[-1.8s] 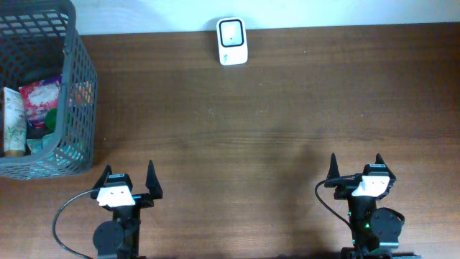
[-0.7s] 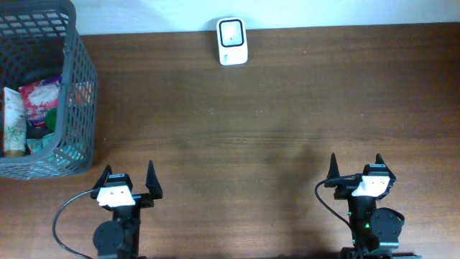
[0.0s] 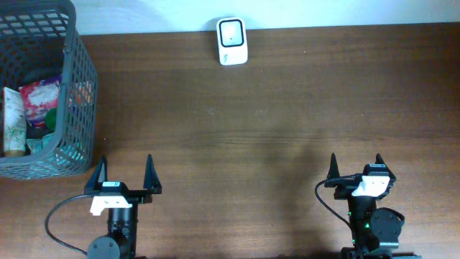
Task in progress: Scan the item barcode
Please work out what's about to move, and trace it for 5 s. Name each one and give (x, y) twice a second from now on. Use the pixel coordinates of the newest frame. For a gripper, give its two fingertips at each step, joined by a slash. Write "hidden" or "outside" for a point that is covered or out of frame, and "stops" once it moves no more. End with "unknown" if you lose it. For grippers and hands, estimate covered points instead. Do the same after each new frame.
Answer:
red and purple pack: (45, 100) (45, 100) (45, 100) hidden (45, 100) (45, 100) hidden (34, 80) (50, 40) (185, 75) (256, 102)
robot's left gripper: (103, 157)/(145, 155) (94, 155)/(142, 157) (113, 101)/(160, 117) (94, 43)/(138, 47) outside (12, 81)/(44, 67) (41, 96)/(55, 90) (19, 61)/(19, 61) outside (224, 54)/(224, 54) (249, 94)/(282, 90)

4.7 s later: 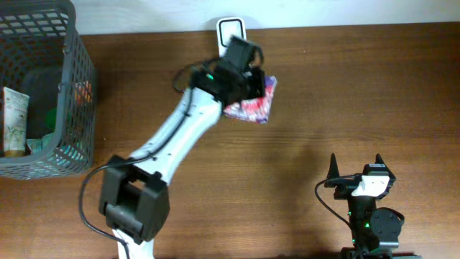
red and purple pack: (251, 98) (259, 105) (268, 112) (273, 116) (273, 116) (273, 116) (273, 116) (273, 116) (280, 119) (297, 125) (300, 127)
teal wipes packet: (42, 146) (42, 146) (42, 146) (42, 146) (39, 143) (26, 128) (12, 114) (117, 67) (202, 60) (255, 112) (259, 118)
robot's left gripper: (257, 84)/(257, 84) (203, 56)/(240, 50) outside outside/(22, 132) (14, 160)/(41, 148) (27, 168)/(53, 158) (19, 128)/(20, 128) (68, 9)/(68, 9) (222, 76)/(222, 76) (263, 124)/(263, 124) (235, 97)/(267, 96)

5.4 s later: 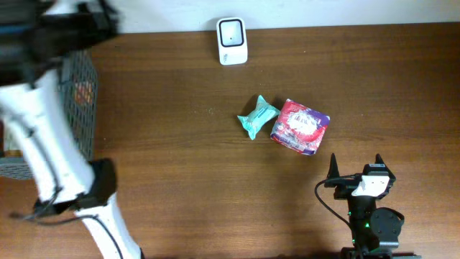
white tube with gold cap: (15, 122) (15, 122) hidden hidden hidden (26, 121) hidden (205, 78) (238, 117) stops
robot's left gripper: (86, 34)/(125, 16) outside/(9, 53) outside/(28, 102) (1, 129)/(34, 129) (17, 146)/(31, 145) (11, 98)/(12, 98) outside (216, 93)/(216, 93) (229, 117)/(246, 119) (100, 35)/(142, 18) outside/(16, 68)

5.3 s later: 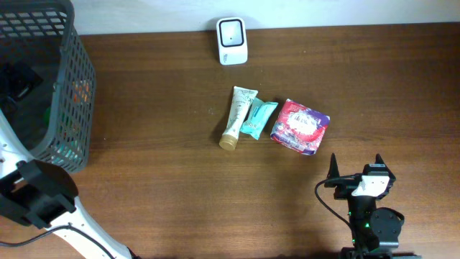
green-lidded jar: (55, 118) (55, 118) (39, 89) (22, 59) (5, 30) (132, 67) (206, 95) (199, 97) (194, 96) stops
robot's left gripper: (8, 114)/(37, 86) (28, 122)/(55, 96) (45, 131)/(70, 107) (47, 127)/(63, 113) outside (140, 34)/(161, 23) (201, 93)/(221, 92) (183, 87)/(213, 87) outside/(34, 7) (7, 120)/(22, 85) (54, 153)/(69, 126)

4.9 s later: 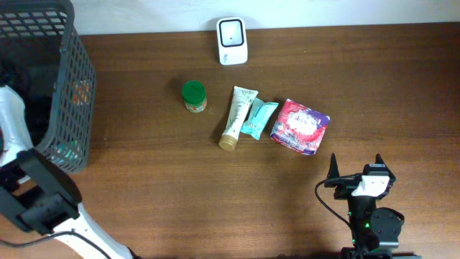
small teal tissue pack: (66, 151) (66, 151) hidden (192, 86) (214, 101) (220, 105) stops
robot's left gripper: (46, 147)/(61, 119) (69, 153)/(69, 152) outside (208, 89)/(211, 89) (200, 100)/(224, 102) (20, 21)/outside (7, 61)/(33, 36) (42, 82)/(63, 63) (61, 96)/(75, 84) (51, 90)/(64, 75) (60, 90)/(70, 80)

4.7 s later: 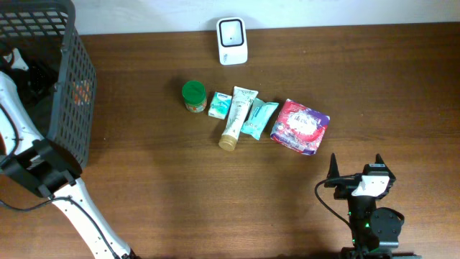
small orange pack: (81, 92) (83, 92) (84, 92) (84, 92) (84, 92) (89, 104) (89, 104) (89, 104) (90, 105) (70, 94) (28, 70)
grey plastic basket: (40, 87) (41, 87) (42, 86) (42, 86) (42, 86) (47, 96) stops
robot's left gripper: (50, 92)/(62, 78) (54, 94)/(65, 81) (27, 82)/(47, 61) (24, 124)/(40, 110) (24, 155)/(24, 155) (5, 156)/(6, 155) outside/(20, 42) (56, 102)/(74, 80) (74, 110)/(89, 95) (90, 100)/(90, 100) (12, 45)/(12, 45)

